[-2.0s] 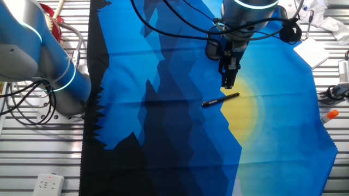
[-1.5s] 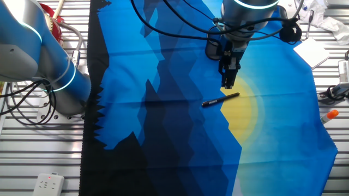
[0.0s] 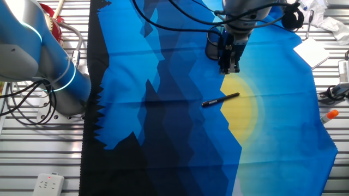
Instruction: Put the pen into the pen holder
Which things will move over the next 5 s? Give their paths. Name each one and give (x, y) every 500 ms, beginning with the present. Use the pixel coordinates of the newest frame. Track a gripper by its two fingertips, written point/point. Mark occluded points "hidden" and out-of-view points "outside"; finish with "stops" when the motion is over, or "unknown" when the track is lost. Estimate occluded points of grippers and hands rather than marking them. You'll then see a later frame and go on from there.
gripper: (222, 72)/(222, 73) (222, 73)/(222, 73) (223, 83)/(223, 83) (221, 88)/(221, 88) (221, 92)/(221, 92) (221, 92)/(221, 92) (221, 92)/(221, 92) (220, 91)/(220, 91) (220, 91)/(220, 91) (220, 92)/(220, 92) (216, 101)/(216, 101)

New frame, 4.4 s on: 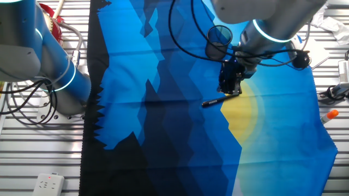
gripper: (220, 92)/(220, 92) (218, 99)/(218, 99) (214, 103)/(214, 103) (212, 99)/(214, 107) (211, 99)/(213, 110) (212, 99)/(213, 106) (213, 100)/(213, 106) (213, 103)/(214, 106) (215, 105)/(216, 107) stops

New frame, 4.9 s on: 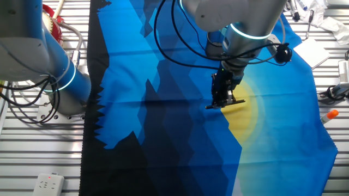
black pen: (225, 104) (225, 99) (225, 93) (231, 83) (233, 71) (234, 63) stops
gripper: (216, 105)/(217, 108) (216, 105)/(217, 107) (214, 95)/(215, 97) (219, 83)/(220, 86) (226, 69)/(226, 72) (222, 62)/(222, 64) stops

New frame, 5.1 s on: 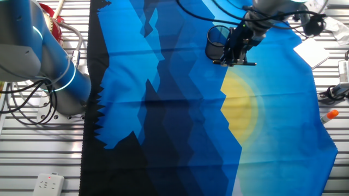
black pen: (234, 63) (235, 63) (229, 60) (212, 60) (200, 60) (205, 54) (210, 42) (213, 33) (214, 30) (212, 30) (211, 31)
gripper: (223, 62)/(223, 64) (223, 62)/(223, 64) (216, 59)/(216, 61) (199, 58)/(199, 61) (189, 56)/(188, 59) (195, 48)/(194, 51) (202, 36)/(202, 38) (203, 29)/(203, 32) (203, 26)/(202, 29) (202, 28)/(201, 30) (201, 29)/(201, 31)

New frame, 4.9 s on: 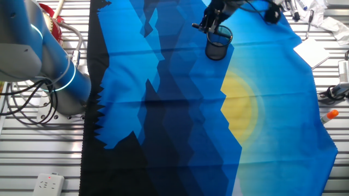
black pen: (211, 31) (210, 32) (209, 34) (208, 35) (207, 36) (207, 36) (207, 37) (206, 40) (204, 40) (198, 37) (200, 37)
gripper: (202, 28)/(201, 31) (201, 30)/(200, 32) (200, 31)/(199, 34) (198, 33)/(198, 35) (197, 34)/(197, 37) (197, 34)/(197, 37) (198, 35)/(197, 38) (196, 37)/(196, 40) (196, 38)/(195, 41) (196, 35)/(195, 43) (198, 26)/(197, 47)

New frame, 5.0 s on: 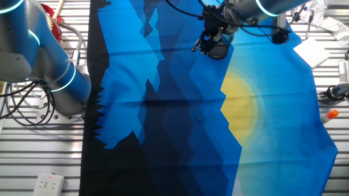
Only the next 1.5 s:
gripper: (199, 25)/(198, 48) (198, 26)/(198, 49) (195, 39)/(196, 51) (194, 47)/(194, 47)

